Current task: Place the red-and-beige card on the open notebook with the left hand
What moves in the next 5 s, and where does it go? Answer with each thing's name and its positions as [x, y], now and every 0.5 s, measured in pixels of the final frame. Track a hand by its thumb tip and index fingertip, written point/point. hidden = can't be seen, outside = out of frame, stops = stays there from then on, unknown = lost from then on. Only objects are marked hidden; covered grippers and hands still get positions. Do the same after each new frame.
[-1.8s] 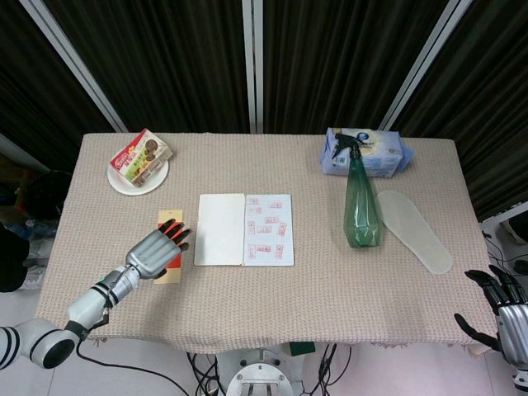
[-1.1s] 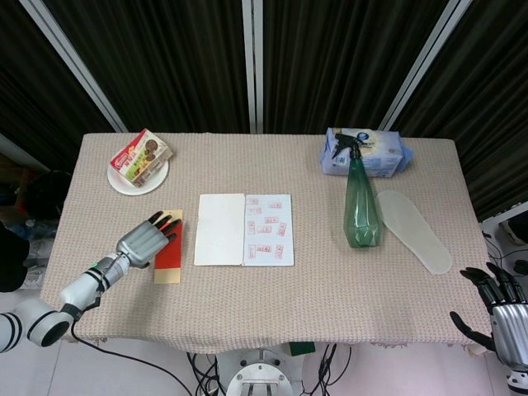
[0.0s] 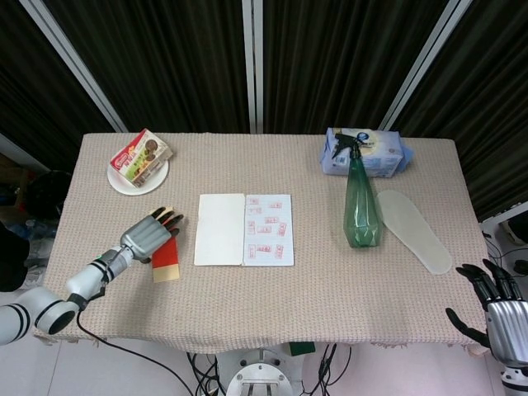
red-and-beige card: [163, 244] [152, 243] [152, 243] [153, 243] [162, 239] [200, 234] [249, 232] [265, 231] [264, 229] stops
left robot hand: [151, 259]/[178, 230] [139, 259]/[163, 229] [141, 258]/[165, 229] [145, 257]/[168, 229] [154, 252]/[176, 225] [194, 245]/[216, 221] [246, 239]/[268, 220] [265, 237]/[284, 219] [264, 236]/[282, 218] [260, 234]/[280, 216] [256, 230]/[275, 213]

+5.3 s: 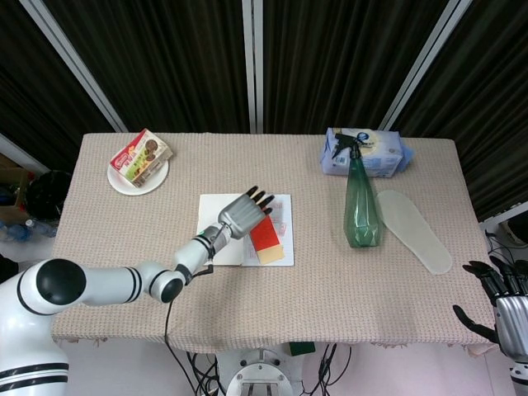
left robot hand: [252, 226]/[271, 210] [243, 214]/[248, 198] [234, 212]/[238, 198] [245, 213]/[249, 198] [264, 225]/[270, 211] [276, 239]/[283, 225] [268, 243]/[274, 230] [261, 246]/[267, 232] [252, 241]/[258, 228] [260, 237]/[265, 223] [269, 234]/[274, 221]

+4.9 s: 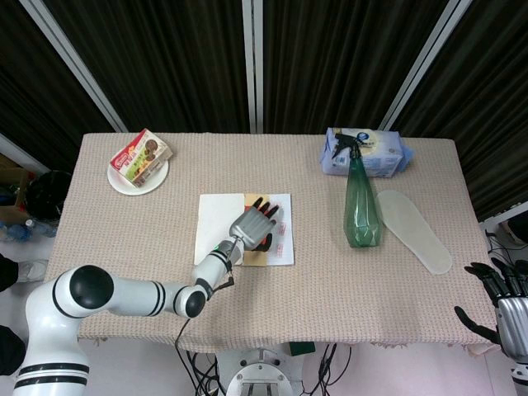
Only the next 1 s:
left robot hand: [270, 234]/[276, 221] [265, 233]/[270, 219] [238, 217]/[248, 196]

